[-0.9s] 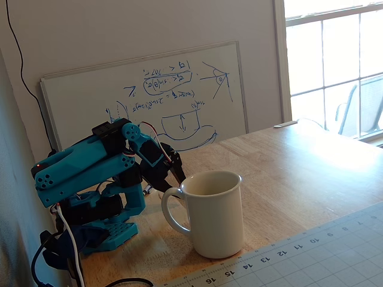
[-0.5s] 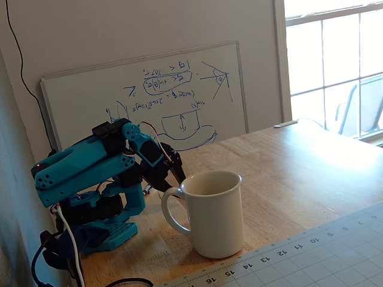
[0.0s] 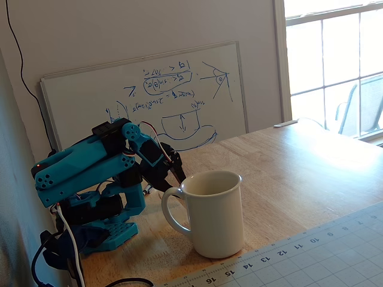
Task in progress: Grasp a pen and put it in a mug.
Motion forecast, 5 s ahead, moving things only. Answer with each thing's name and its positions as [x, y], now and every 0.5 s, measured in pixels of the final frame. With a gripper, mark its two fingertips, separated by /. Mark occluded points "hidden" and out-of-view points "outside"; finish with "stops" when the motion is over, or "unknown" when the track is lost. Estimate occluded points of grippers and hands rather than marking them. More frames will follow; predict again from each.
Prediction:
blue and black pen: [156, 180] [156, 180] [156, 180] [156, 180] [156, 180] [156, 180] [163, 166] [171, 151] [190, 121] [209, 91] [224, 73]
gripper: [186, 198]/[186, 198] [186, 175]/[186, 175] [185, 155]/[186, 155] [172, 160]/[186, 161] [157, 172]/[170, 173] [154, 178]/[167, 179] [154, 177]/[158, 177] [175, 146]/[178, 146] [231, 75]/[234, 75] [243, 31]/[243, 30] [232, 72]/[229, 73]

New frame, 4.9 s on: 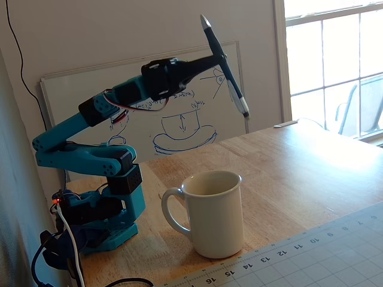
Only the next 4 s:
blue and black pen: [224, 66] [221, 100] [218, 134] [219, 171] [222, 190] stops
gripper: [228, 57]/[226, 57] [240, 114]/[238, 113] [224, 136]/[222, 136] [225, 147]/[223, 148] [224, 138]/[224, 137] [223, 142]/[223, 141] [212, 182]/[212, 182] [193, 197]/[194, 197] [189, 199]/[189, 199]

